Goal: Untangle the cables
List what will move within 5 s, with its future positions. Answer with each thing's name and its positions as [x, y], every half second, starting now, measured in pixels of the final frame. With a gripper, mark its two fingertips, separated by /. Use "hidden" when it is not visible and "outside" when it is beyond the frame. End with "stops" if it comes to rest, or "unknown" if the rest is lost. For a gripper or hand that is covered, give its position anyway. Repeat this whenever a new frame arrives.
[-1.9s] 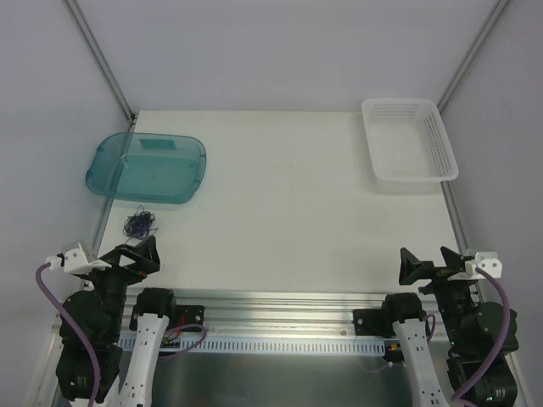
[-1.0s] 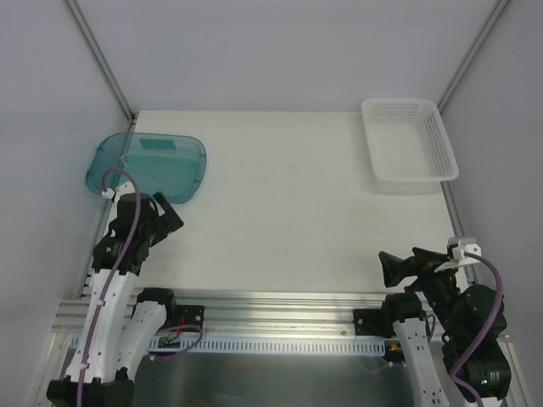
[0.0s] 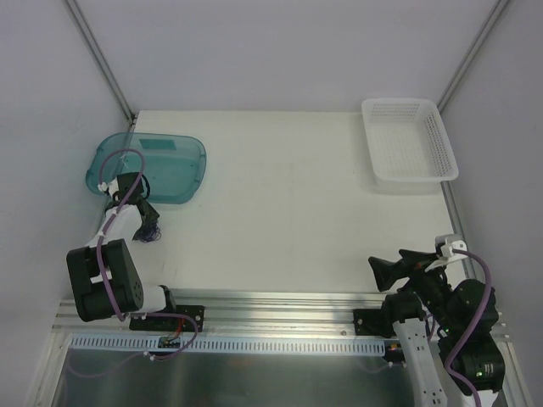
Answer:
tangled bundle of thin cables: [146, 230] [193, 236] [241, 242] [265, 239] [271, 241] [273, 239] [271, 237] [258, 234] [247, 232] [233, 234] [234, 235]
thin dark cable: [146, 230] [193, 236] [241, 242] [265, 239] [271, 241] [273, 239] [271, 237] [258, 234] [247, 232] [233, 234] [234, 234]
thin dark cable: [146, 230] [193, 236] [241, 242] [265, 239] [271, 241] [273, 239] [271, 237] [258, 234] [247, 232] [233, 234] [234, 235]
long thin purple cable: [146, 230] [193, 236] [241, 242] [265, 239] [271, 241] [273, 239] [273, 238] [273, 236] [286, 233] [296, 232] [303, 234]
robot's left gripper: [141, 228]/[149, 221] [191, 229]/[193, 229] [247, 244]/[250, 244] [268, 235]/[270, 235] [275, 236]/[277, 236] [273, 237]/[275, 236] [272, 236]/[273, 235] [251, 233]/[252, 233] [237, 230]/[238, 230] [214, 234]/[215, 234] [212, 233]/[213, 233]
robot's right gripper: [371, 257]/[401, 250] [367, 258]/[395, 250] [363, 247]/[391, 245] [352, 226]/[379, 226] [311, 245]/[334, 241] [295, 242]/[310, 242] [289, 245]/[291, 245] [314, 227]/[314, 227] [350, 223]/[350, 223] [373, 229]/[373, 229] [401, 204]/[401, 204]

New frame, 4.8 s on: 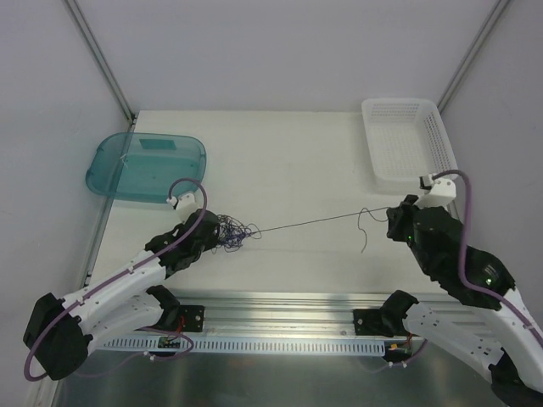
tangled bundle of thin cables: [232, 233] [238, 238] [250, 240] [261, 242] [261, 230] [249, 230] [224, 235] stops
thin dark cable: [232, 233] [238, 237] [251, 238] [263, 240] [288, 218] [325, 209] [352, 219] [352, 239] [352, 253] stops
thin dark cable: [232, 233] [238, 238] [250, 240] [261, 242] [261, 230] [249, 230] [224, 235] stops
long thin purple cable: [305, 226] [297, 252] [300, 256] [303, 259] [320, 251] [322, 254] [292, 251] [289, 250] stops
robot's left gripper: [211, 234]/[212, 233] [225, 236]/[226, 236] [244, 239]/[245, 239] [253, 238]/[254, 238] [241, 227]/[243, 227] [222, 228]/[224, 228] [203, 230]/[204, 229] [205, 233]/[210, 232] [203, 237]/[221, 233] [208, 231]/[235, 227] [206, 230]/[232, 228]
robot's right gripper: [391, 209]/[391, 209] [359, 232]/[386, 233] [295, 232]/[315, 230] [269, 242]/[278, 241] [317, 217]/[317, 217] [360, 212]/[360, 212] [368, 207]/[369, 207] [340, 229]/[361, 228] [328, 234]/[353, 234] [336, 239]/[356, 242] [336, 240]/[343, 241]

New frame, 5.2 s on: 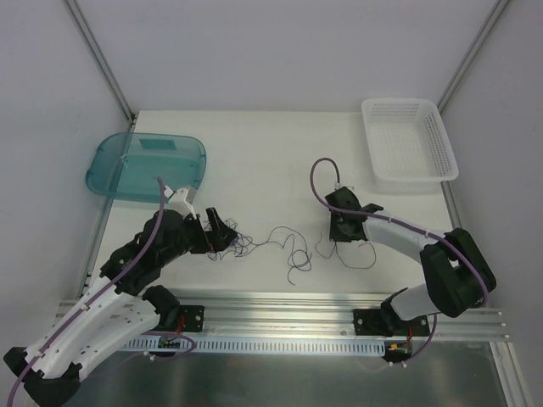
thin dark cable: [345, 251] [317, 227] [302, 232] [288, 233] [279, 224] [229, 162] [161, 148] [148, 179] stops
robot's left gripper: [210, 234]/[236, 232] [231, 230]/[255, 228] [258, 222]/[279, 216] [274, 215]/[275, 214] [271, 205]/[272, 205] [211, 143]/[212, 143] [138, 130]/[138, 130] [124, 157]/[144, 135] [175, 187]/[199, 175] [196, 232]/[224, 231] [197, 239]/[222, 237]
robot's right gripper: [335, 238]/[335, 238] [305, 218]/[305, 218] [281, 229]/[281, 229] [275, 230]/[275, 230] [272, 241]/[290, 222] [308, 244]/[331, 223] [313, 256]/[335, 237] [307, 260]/[330, 241] [293, 257]/[314, 243] [268, 250]/[286, 243] [240, 254]/[255, 255]

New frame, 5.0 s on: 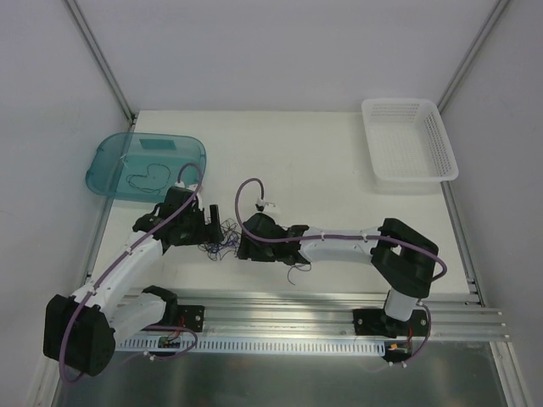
tangled bundle of thin cables: [222, 238] [222, 238] [223, 232] [223, 230] [224, 227] [226, 227] [243, 222] [243, 221] [233, 221] [223, 227] [222, 231]
thin dark cable: [222, 238] [222, 238] [223, 232] [223, 230] [224, 227] [226, 227] [243, 220] [243, 220] [276, 219] [336, 212] [379, 183]
robot's left gripper: [197, 239]/[222, 237] [207, 242]/[216, 241] [215, 230]/[216, 230] [213, 228]/[214, 228] [210, 227]/[211, 227] [215, 225]/[215, 225] [229, 220]/[230, 220] [232, 221]/[232, 221] [218, 218]/[219, 218] [209, 226]/[210, 226] [206, 231]/[207, 231]
robot's right gripper: [238, 253]/[254, 255] [239, 251]/[244, 252] [270, 248]/[270, 248] [335, 196]/[335, 196] [386, 166]/[386, 166] [374, 202]/[374, 202] [302, 220]/[325, 217] [259, 222]/[268, 222] [303, 204]/[303, 204] [371, 185]/[371, 185] [432, 149]/[432, 149]

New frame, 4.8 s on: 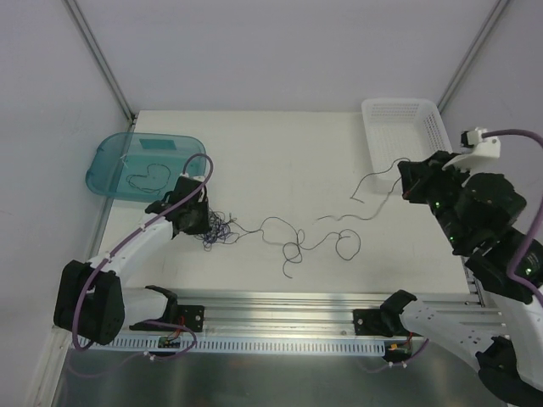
thin dark cable: [372, 190] [395, 168] [355, 190] [371, 166] [400, 147] [411, 158] [411, 163] stops
long thin purple cable: [283, 241] [283, 242] [283, 242] [283, 242] [283, 242] [283, 242] [283, 242] [284, 239] [290, 228] [296, 216] [323, 209]
robot's left gripper: [209, 229]/[209, 229] [205, 232]/[210, 231] [205, 214]/[231, 218] [189, 213]/[217, 214] [186, 218]/[215, 217] [190, 221]/[218, 221] [195, 225]/[223, 225] [191, 229]/[220, 228] [190, 232]/[204, 228] [203, 233]/[204, 233] [200, 229]/[201, 228]
robot's right gripper: [403, 162]/[403, 162] [425, 154]/[425, 154] [358, 187]/[358, 187] [393, 138]/[393, 138] [428, 108]/[429, 108] [388, 138]/[414, 145] [313, 202]/[336, 200] [284, 236]/[301, 229] [288, 230]/[288, 230] [306, 210]/[306, 210] [410, 178]/[410, 178]

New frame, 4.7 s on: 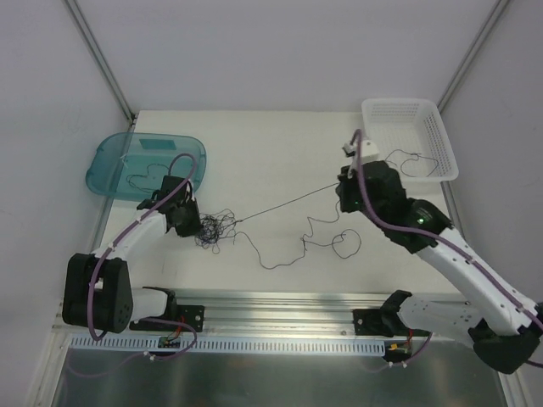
tangled bundle of thin cables: [218, 231] [215, 230] [212, 229] [213, 230] [227, 232] [228, 237] stops
long thin purple cable: [305, 210] [336, 208] [370, 194] [407, 145] [380, 155] [405, 142] [405, 155] stops
robot's left gripper: [203, 232]/[203, 232] [199, 227]/[200, 227] [197, 227]/[197, 227] [196, 230]/[197, 230] [213, 226]/[217, 225] [204, 225]/[227, 223] [197, 222]/[223, 219] [196, 223]/[222, 220] [204, 230]/[219, 227] [209, 233]/[219, 232] [214, 233]/[215, 233]
robot's right gripper: [339, 188]/[339, 188] [403, 183]/[403, 183] [403, 158]/[403, 158] [445, 111]/[445, 111] [403, 129]/[403, 129] [434, 102]/[434, 102] [403, 124]/[427, 133] [312, 174]/[336, 171] [251, 237]/[265, 229] [231, 245]/[239, 241] [232, 247]/[232, 247]

